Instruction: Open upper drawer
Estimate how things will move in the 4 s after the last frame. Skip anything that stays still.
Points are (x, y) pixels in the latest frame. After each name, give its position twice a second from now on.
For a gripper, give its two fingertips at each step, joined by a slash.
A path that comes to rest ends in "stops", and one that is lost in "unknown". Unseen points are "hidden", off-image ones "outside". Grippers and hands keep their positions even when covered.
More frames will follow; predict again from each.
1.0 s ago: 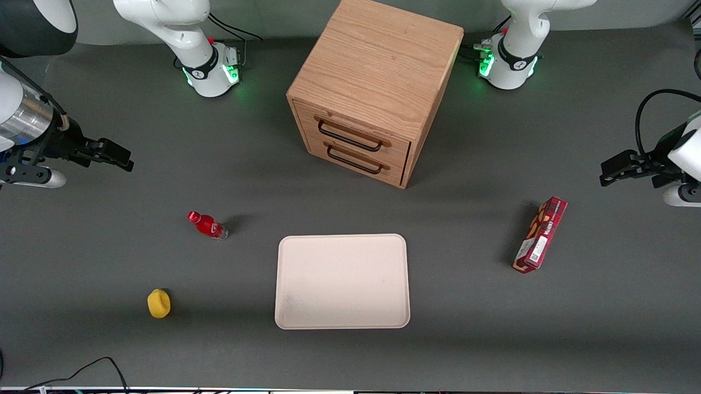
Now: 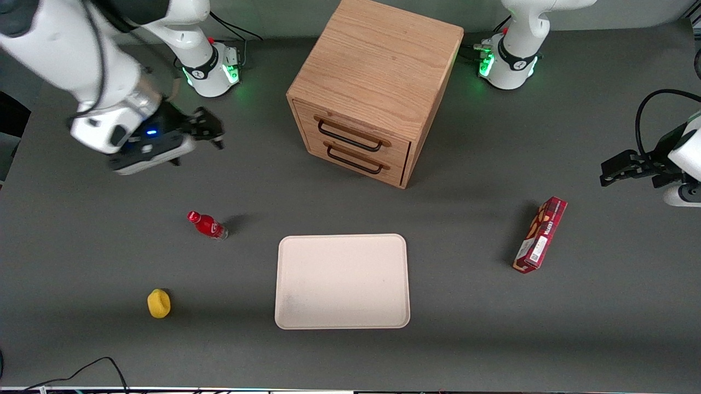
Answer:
wooden upper drawer with black handle: (370, 89) (370, 89) (370, 89) (370, 89) (370, 89) (364, 103) (352, 129) (340, 156) (331, 176)
gripper: (180, 161)/(220, 146) (285, 162)/(312, 134) (325, 163)/(342, 132) (331, 160)/(347, 129) (334, 170)/(349, 139) (327, 188)/(342, 157) (302, 216)/(319, 186) (279, 242)/(299, 212) (266, 255)/(289, 224)

